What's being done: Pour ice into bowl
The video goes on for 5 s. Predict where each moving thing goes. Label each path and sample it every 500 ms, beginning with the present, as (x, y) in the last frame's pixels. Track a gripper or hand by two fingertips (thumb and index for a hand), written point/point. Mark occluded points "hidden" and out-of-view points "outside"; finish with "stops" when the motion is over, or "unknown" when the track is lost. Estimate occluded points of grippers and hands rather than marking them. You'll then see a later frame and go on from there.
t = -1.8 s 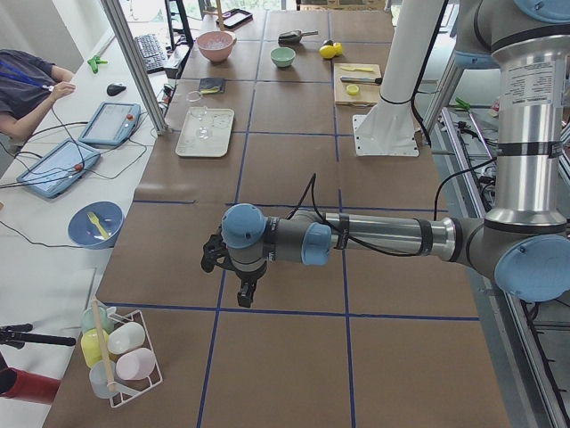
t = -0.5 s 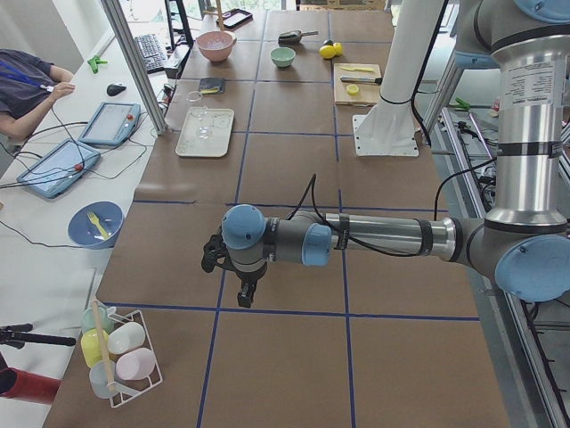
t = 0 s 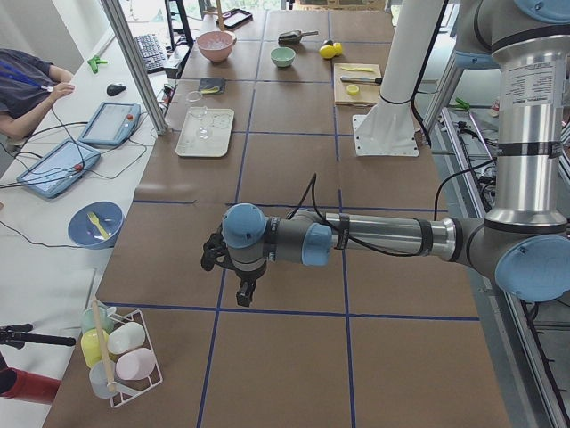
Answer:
green bowl: (282, 57) (282, 57) (282, 57) (282, 57) (282, 58) (282, 58) (281, 68) (278, 87) (275, 106) (277, 116) (278, 125)
robot's right gripper: (287, 14)/(285, 8) (284, 25)/(281, 19) (284, 48)/(281, 42) (283, 55)/(282, 49) (283, 56)/(282, 52) (281, 54)/(281, 54) (272, 56)/(271, 56) (265, 72)/(265, 72) (274, 100)/(274, 99) (278, 116)/(278, 115) (278, 118)/(278, 117)

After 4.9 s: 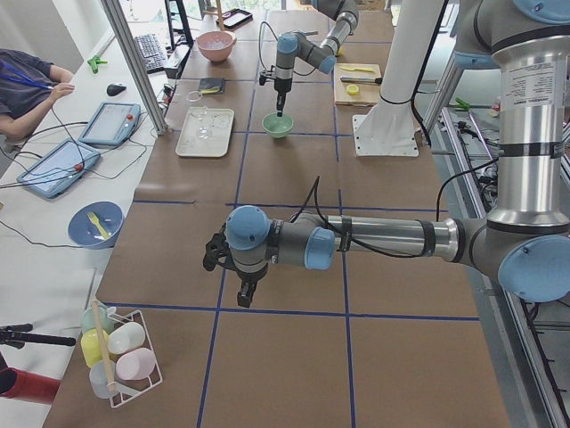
robot's left gripper: (249, 299)/(259, 268) (249, 300)/(259, 269) (249, 300)/(259, 269) (246, 300)/(256, 269) (233, 289)/(246, 259) (222, 276)/(237, 248) (192, 232)/(214, 210) (210, 219)/(228, 197) (229, 219)/(242, 198) (243, 224)/(253, 203) (254, 234)/(260, 213)
robot's right gripper: (278, 118)/(278, 117) (275, 117)/(276, 112) (260, 82)/(262, 74) (259, 43)/(257, 34) (270, 16)/(266, 7) (287, 5)/outside stops

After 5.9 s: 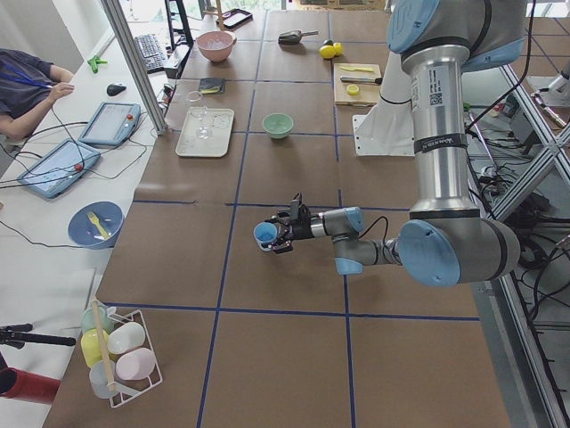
light blue cup: (265, 236) (265, 236) (265, 236) (265, 228) (265, 212) (264, 195) (260, 166) (255, 136) (261, 126) (268, 118) (267, 120)
robot's left gripper: (261, 246)/(265, 224) (262, 250)/(265, 229) (262, 252)/(265, 232) (261, 245)/(263, 230) (261, 229)/(265, 215) (258, 206)/(265, 195) (252, 185)/(261, 177) (248, 145)/(257, 139) (255, 133)/(263, 130) (260, 123)/(268, 127) (259, 119)/(267, 128)

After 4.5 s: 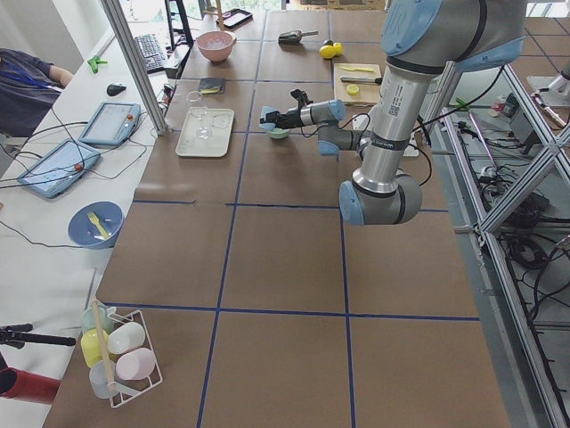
light blue cup: (268, 118) (267, 120) (265, 122) (262, 123) (263, 121) (266, 118) (268, 116) (268, 113) (266, 109) (264, 114) (263, 153)
robot's left gripper: (260, 122)/(268, 127) (259, 119)/(267, 128) (256, 118)/(262, 130) (254, 116)/(258, 130) (255, 114)/(258, 130) (261, 110)/(264, 125) (262, 110)/(265, 125) (255, 101)/(259, 115) (249, 101)/(257, 108) (254, 118)/(264, 117) (252, 157)/(261, 150)

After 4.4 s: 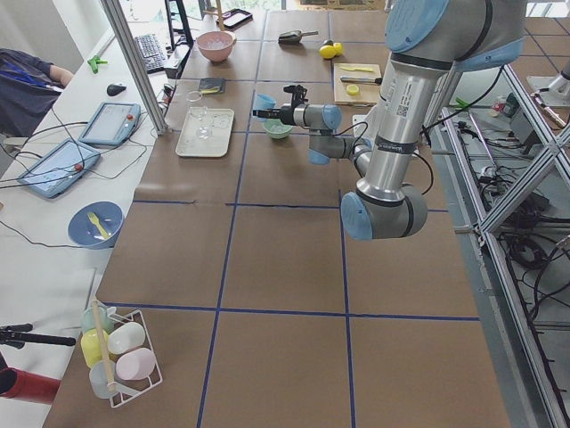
light blue cup: (265, 106) (263, 145) (262, 184) (261, 209) (260, 220) (259, 232) (261, 236) (263, 237) stops
person's hand: outside outside outside outside outside outside outside outside (82, 80)/(91, 76) (66, 87)/(73, 86) (45, 95)/(49, 100)
robot's left gripper: (253, 113)/(263, 113) (252, 149)/(262, 143) (256, 192)/(263, 181) (254, 229)/(259, 216) (253, 240)/(258, 225) (255, 247)/(259, 232) (257, 249)/(261, 234) (260, 249)/(264, 234) (261, 249)/(265, 235) (261, 251)/(266, 232) (262, 251)/(268, 230)

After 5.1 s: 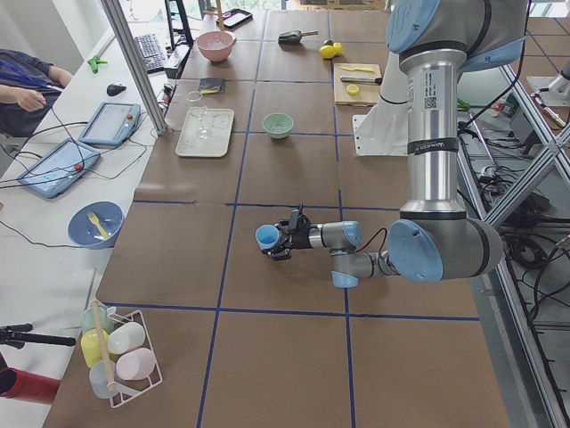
person's hand: (42, 96)/(45, 103) outside outside outside outside outside outside outside (66, 74)/(74, 74) (66, 71)/(75, 75) (67, 76)/(74, 79)
robot's left gripper: (262, 250)/(268, 230) (262, 246)/(268, 225) (261, 246)/(267, 225) (261, 246)/(268, 224) (260, 239)/(268, 218) (252, 241)/(261, 219) (242, 241)/(254, 221) (228, 248)/(244, 230) (204, 261)/(225, 244) (219, 291)/(233, 265) (244, 305)/(249, 274)
robot's right gripper: (287, 3)/outside (287, 3)/outside (287, 3)/outside (287, 3)/outside (287, 3)/outside (287, 3)/outside (286, 3)/outside (285, 3)/outside (282, 2)/outside (281, 3)/outside (278, 10)/(275, 4)

